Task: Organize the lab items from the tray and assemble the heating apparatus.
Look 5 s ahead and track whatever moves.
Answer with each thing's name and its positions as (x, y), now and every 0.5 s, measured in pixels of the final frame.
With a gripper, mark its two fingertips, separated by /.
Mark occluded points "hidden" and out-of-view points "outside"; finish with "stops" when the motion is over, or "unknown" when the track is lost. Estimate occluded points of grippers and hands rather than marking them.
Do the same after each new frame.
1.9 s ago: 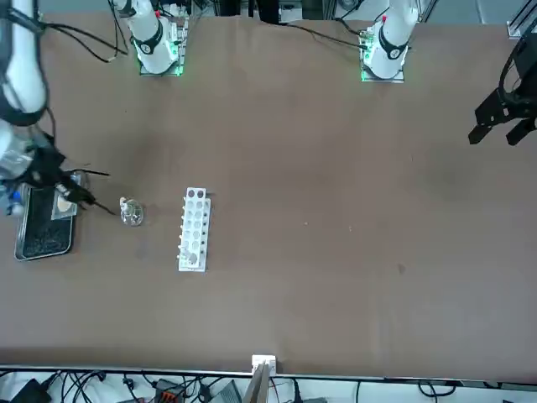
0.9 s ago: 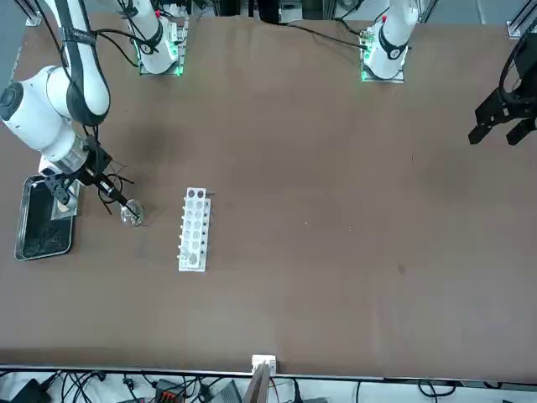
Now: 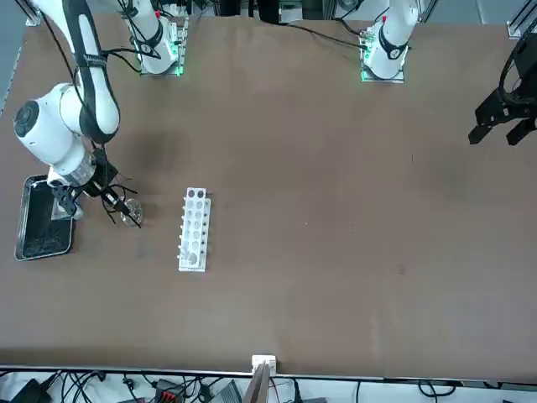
left gripper: (127, 214)/(130, 211) (132, 217)/(135, 213) (133, 217)/(136, 213) (133, 217)/(136, 213) (133, 217)/(136, 214) (131, 221)/(136, 217) (129, 225)/(135, 220) (109, 217)/(115, 213) (79, 202)/(84, 199) (66, 194)/(71, 188) (75, 196)/(80, 187)

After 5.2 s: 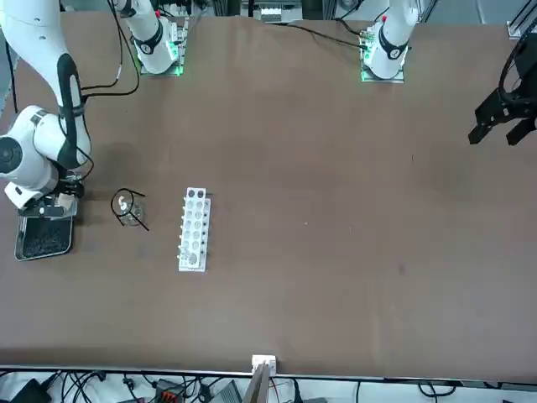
left gripper: (79, 197)/(83, 188) (82, 196)/(87, 187) (84, 197)/(89, 187) (85, 197)/(90, 187) (86, 197)/(91, 187) (86, 198)/(90, 189) (86, 198)/(89, 192) (86, 199)/(88, 194) (85, 200)/(87, 196) (83, 202)/(86, 198) (76, 202)/(79, 199)

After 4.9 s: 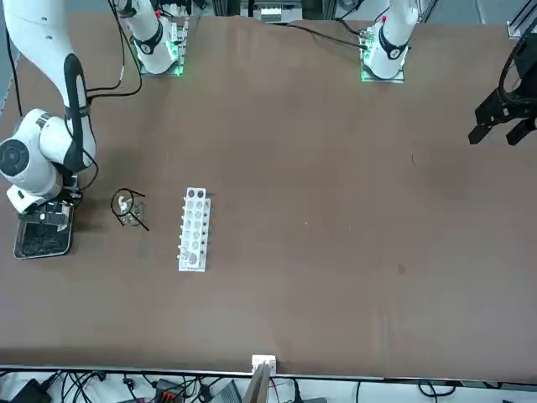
square wire gauze with white centre: (62, 207) (58, 207) (49, 209) hidden hidden (102, 202) (109, 195) (106, 191) (106, 195) (112, 196) (117, 195)
left gripper: (78, 202)/(81, 199) (71, 201)/(74, 198) (57, 200)/(60, 196) (60, 201)/(63, 197) (84, 201)/(87, 197) (99, 195)/(100, 191) (111, 187)/(112, 184) (108, 184)/(109, 181) (109, 188)/(110, 185) (115, 190)/(116, 186) (121, 189)/(122, 186)

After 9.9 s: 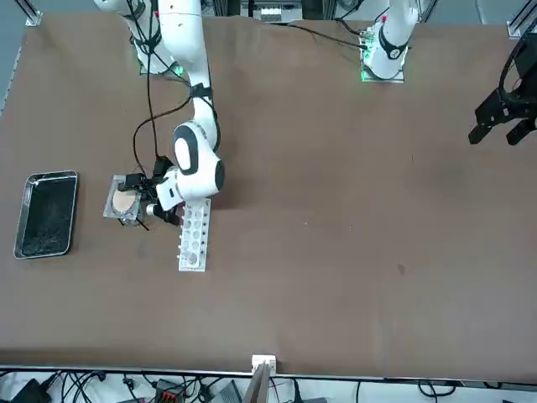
left gripper: (118, 189)/(118, 186) (117, 190)/(118, 186) (117, 191)/(117, 186) (130, 194)/(128, 187) (132, 190)/(134, 181) (125, 179)/(125, 170) (117, 176)/(123, 168) (100, 164)/(104, 152) (85, 153)/(87, 140) (79, 148)/(82, 137) (76, 145)/(79, 136)

